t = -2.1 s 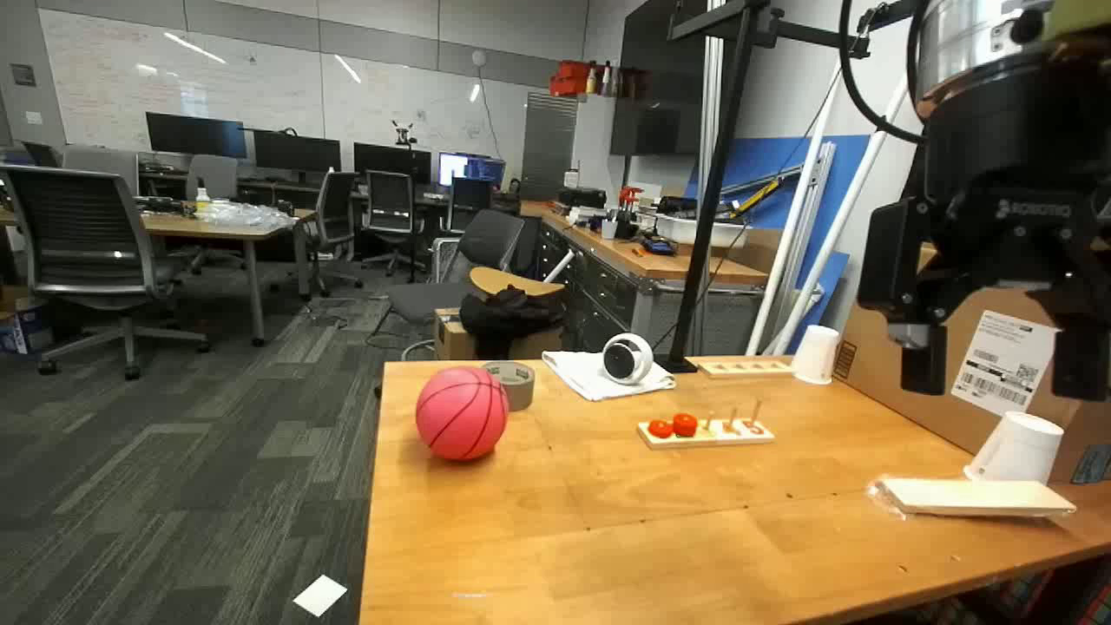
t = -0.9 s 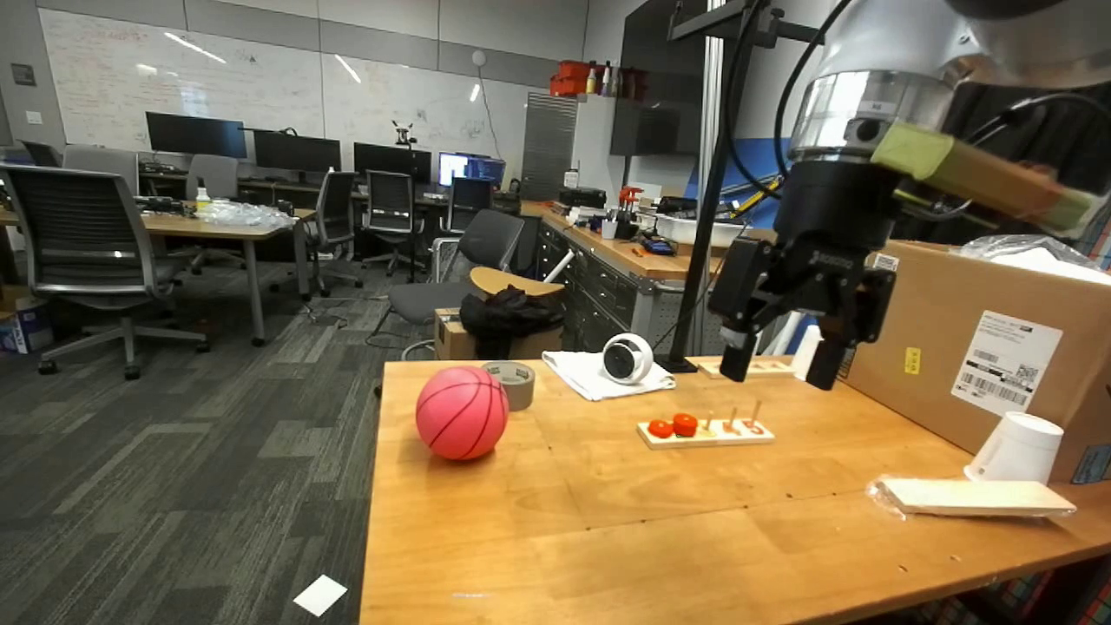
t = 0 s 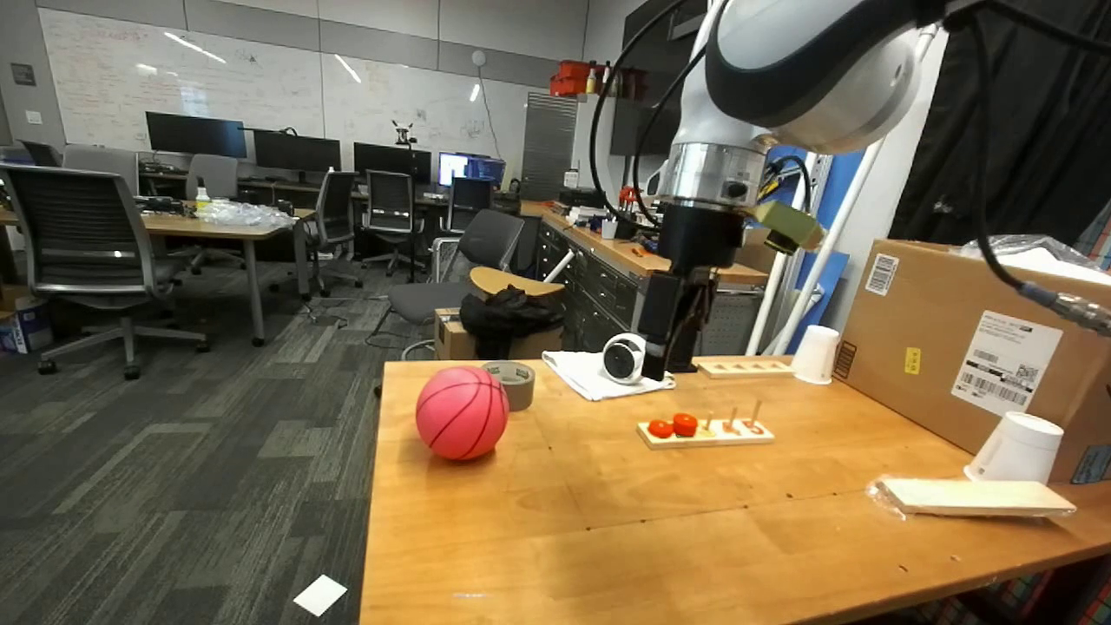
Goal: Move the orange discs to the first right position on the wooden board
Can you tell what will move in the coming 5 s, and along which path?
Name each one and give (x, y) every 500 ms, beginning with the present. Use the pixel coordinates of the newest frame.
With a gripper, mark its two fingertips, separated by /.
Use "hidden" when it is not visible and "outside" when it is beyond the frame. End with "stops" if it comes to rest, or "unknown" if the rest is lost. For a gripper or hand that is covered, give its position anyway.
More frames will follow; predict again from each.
gripper: (684, 362)/(656, 379) (667, 361)/(653, 378) (652, 360)/(638, 380) (656, 363)/(664, 390) (668, 368)/(685, 395) (676, 376)/(698, 404) (678, 391)/(701, 418) (678, 396)/(700, 424) stops

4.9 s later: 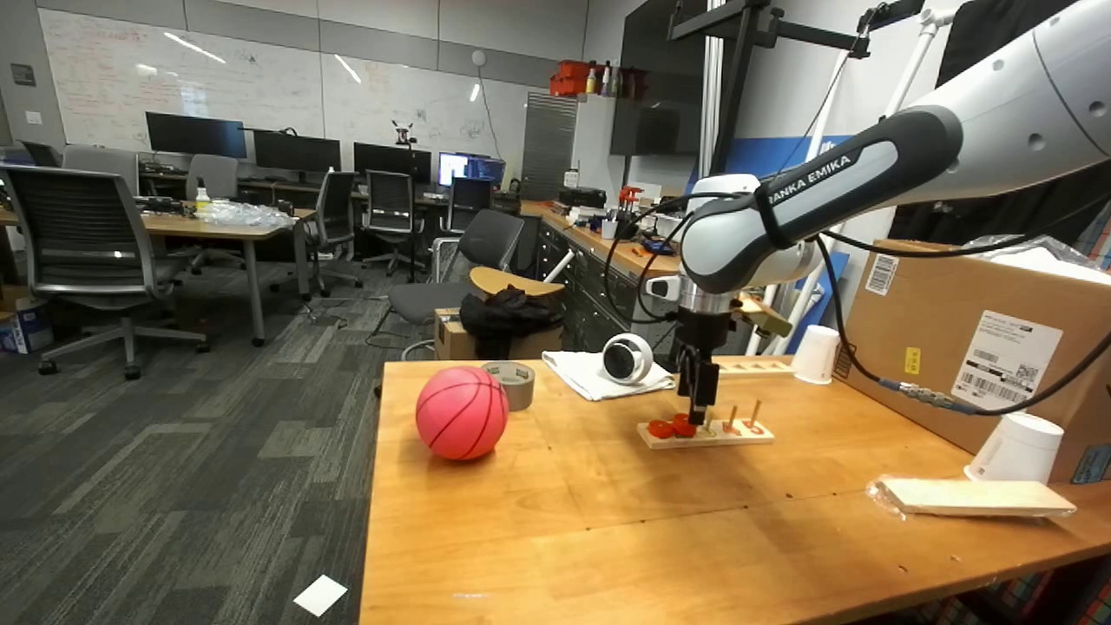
orange disc: (684, 420) (684, 420) (683, 419) (682, 414) (696, 375) (730, 362) (749, 366) (755, 375) (762, 381) (761, 389) (761, 396)
gripper: (685, 396)/(697, 423) (685, 400)/(695, 427) (684, 412)/(689, 427) (685, 412)/(688, 424) (694, 373)/(695, 384) (738, 355)/(736, 366) (754, 361)/(750, 372) (762, 371)/(755, 381) (769, 378)/(760, 386) (767, 390)/(757, 399) (767, 393)/(758, 402)

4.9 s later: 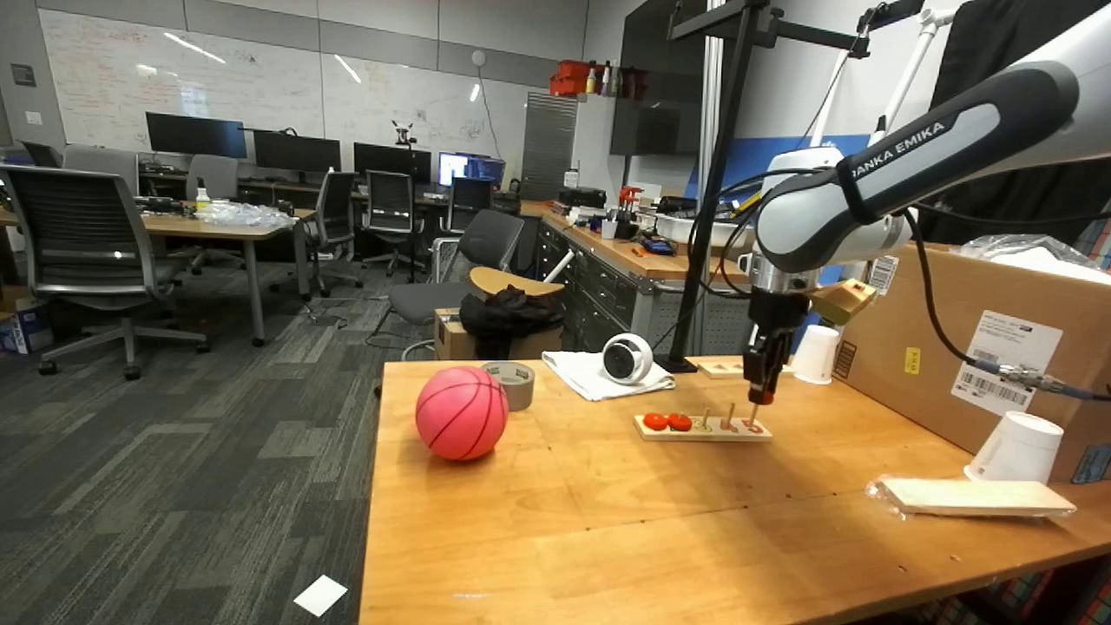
gripper: (767, 392)/(758, 401) (762, 388)/(753, 397) (769, 388)/(759, 398) (772, 391)/(763, 401) (769, 393)/(759, 402) (770, 393)/(759, 402) (769, 393)/(759, 402) (769, 393)/(759, 401) (767, 395)/(758, 404) (765, 396)/(756, 406) (742, 369)/(722, 388)

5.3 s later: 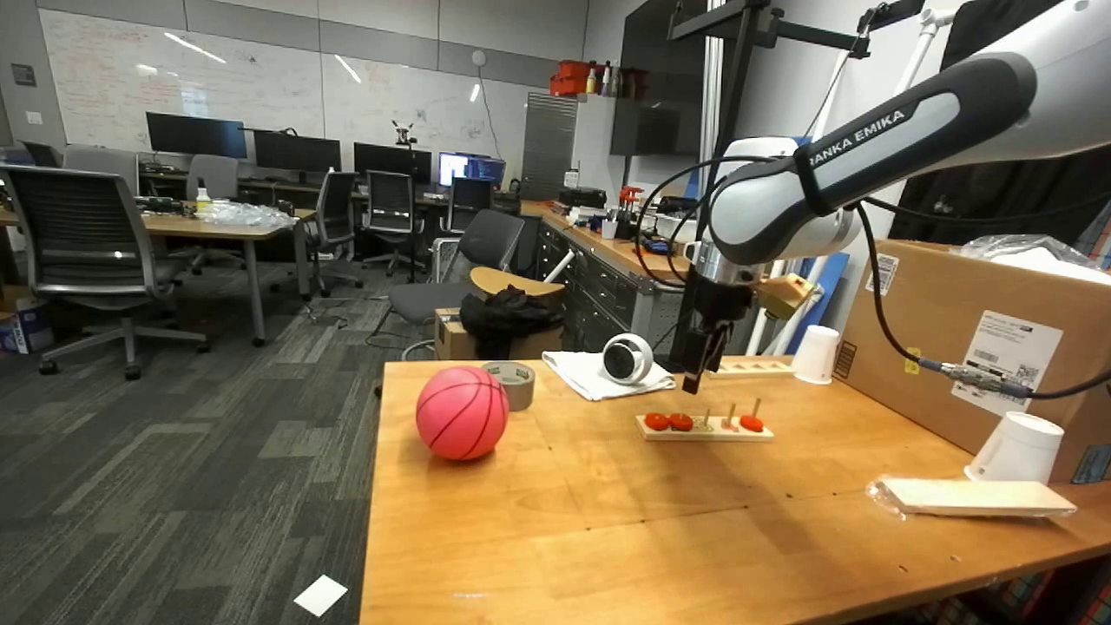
orange disc: (680, 422) (680, 422) (680, 422) (680, 422) (680, 422) (680, 422) (680, 422) (680, 422) (702, 408) (733, 386) (753, 385)
gripper: (710, 371)/(691, 392) (696, 383)/(680, 406) (689, 394)/(687, 419) (678, 404)/(682, 430) (683, 406)/(690, 435) (684, 408)/(692, 437) (682, 412)/(688, 433) (684, 418)/(688, 432) (690, 405)/(694, 418) (736, 380)/(738, 392) (759, 381)/(759, 392)

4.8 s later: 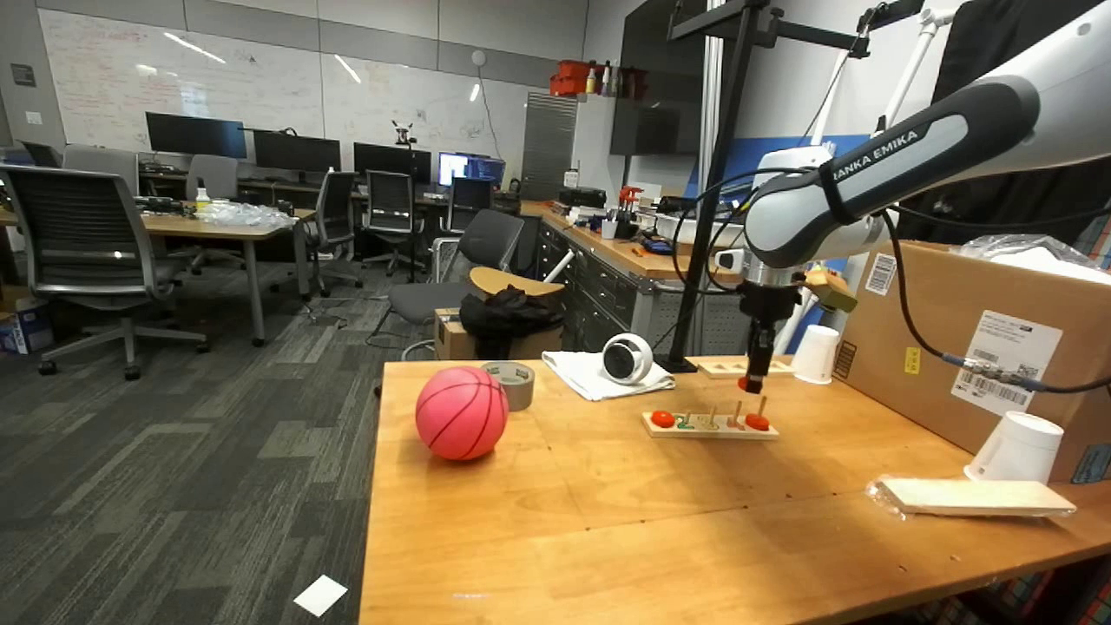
orange disc: (748, 384) (759, 388) (764, 394) (764, 394) (762, 394) (761, 394) (763, 395) (767, 396) (770, 397) (770, 399) (767, 406)
gripper: (753, 380)/(754, 391) (764, 384)/(762, 395) (770, 389)/(769, 400) (771, 390)/(769, 401) (767, 391)/(765, 402) (767, 391)/(764, 402) (769, 390)/(766, 400) (774, 389)/(771, 400) (776, 392)/(774, 403) (775, 393)/(773, 404) (769, 393)/(761, 409)

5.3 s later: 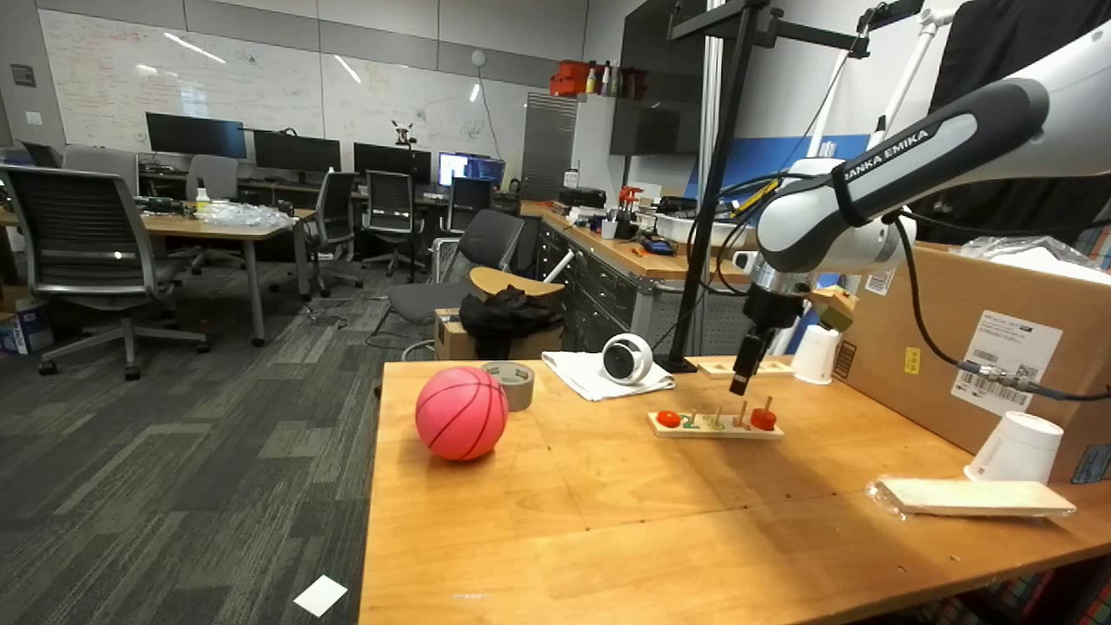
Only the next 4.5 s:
orange disc: (668, 418) (668, 418) (668, 418) (668, 418) (668, 418) (669, 419) (679, 406) (710, 378) (751, 374) (772, 387)
gripper: (750, 373)/(738, 393) (703, 369)/(694, 392) (679, 381)/(674, 407) (675, 395)/(672, 423) (671, 402)/(669, 428) (669, 416)/(668, 428) (670, 409)/(669, 421) (708, 367)/(706, 378) (755, 368)/(751, 378) (773, 383)/(768, 393)

